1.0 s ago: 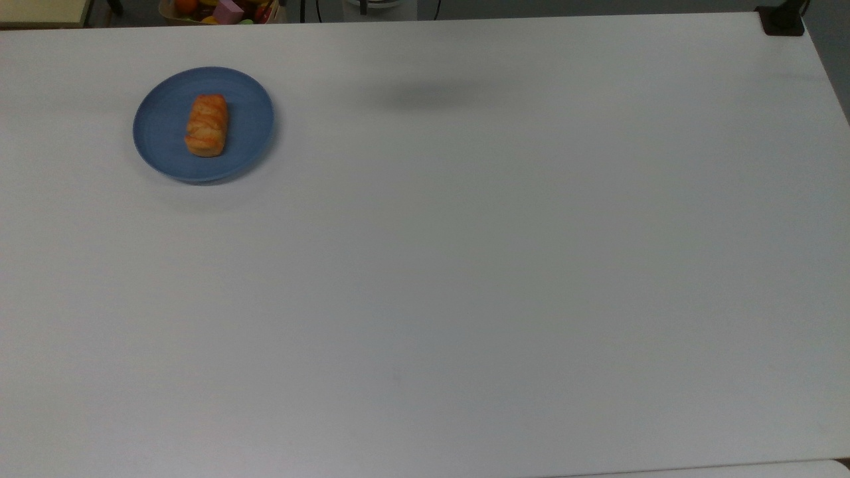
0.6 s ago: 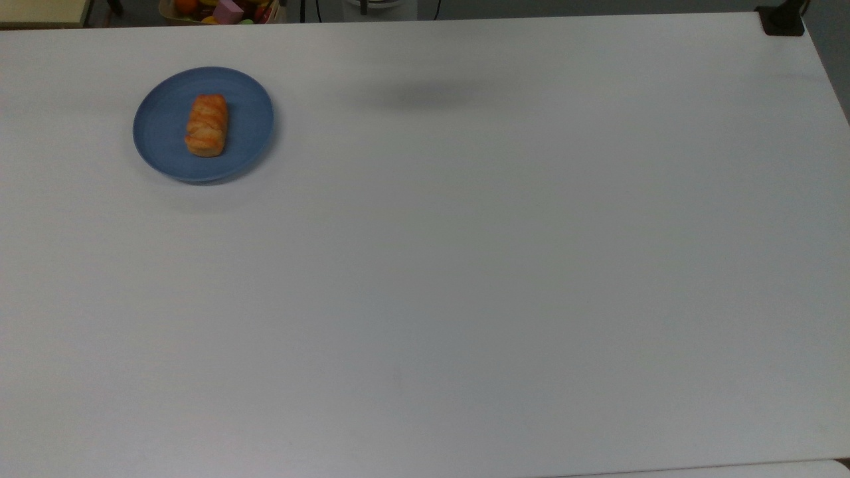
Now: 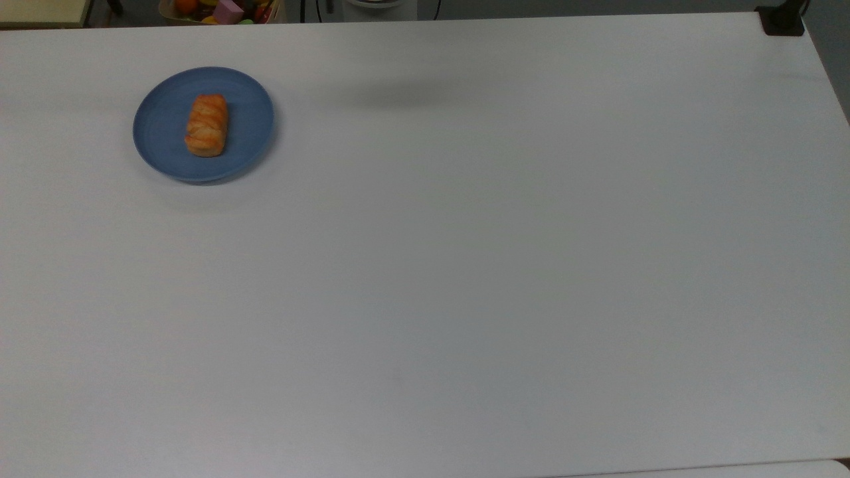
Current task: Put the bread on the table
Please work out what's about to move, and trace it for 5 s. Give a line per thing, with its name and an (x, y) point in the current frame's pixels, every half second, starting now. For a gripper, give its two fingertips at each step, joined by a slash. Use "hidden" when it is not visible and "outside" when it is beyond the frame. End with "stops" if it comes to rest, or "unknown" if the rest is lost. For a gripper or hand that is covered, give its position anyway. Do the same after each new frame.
bread roll: (207, 125) (207, 125) (207, 125) (207, 125) (205, 123) (189, 106) (155, 56) (203, 59) (318, 100) (402, 175) (430, 259)
gripper: (247, 4)/(320, 9) (166, 23)/(234, 31) (163, 77)/(222, 84) (183, 113)/(235, 118) (198, 128)/(224, 131) (193, 117)/(208, 119) (152, 50)/(171, 53) (186, 53)/(207, 56) (315, 95)/(336, 96) (396, 176)/(420, 177) (418, 270)/(441, 271)

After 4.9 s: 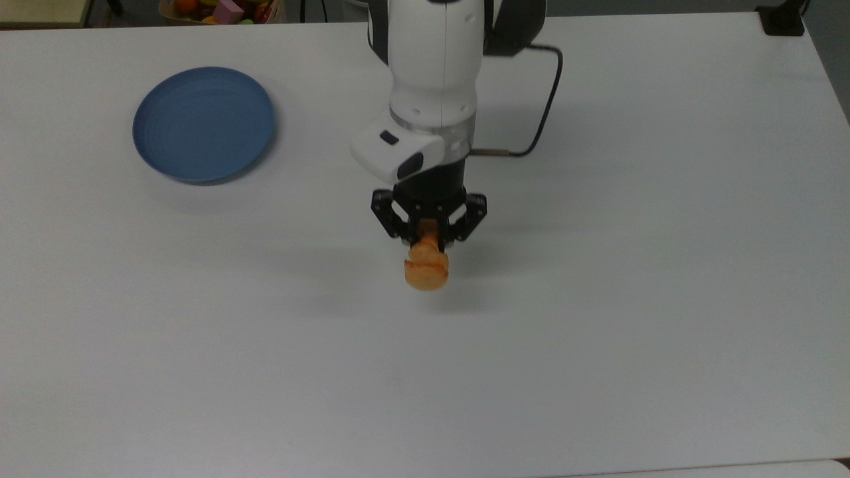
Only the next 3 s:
bread roll: (428, 252) (447, 302) (448, 313) stops
gripper: (415, 257)/(438, 259) (433, 310)/(458, 311) (431, 315)/(464, 316) (416, 312)/(476, 313) (391, 290)/(457, 292) (298, 152)/(368, 161) (226, 32)/(299, 39)

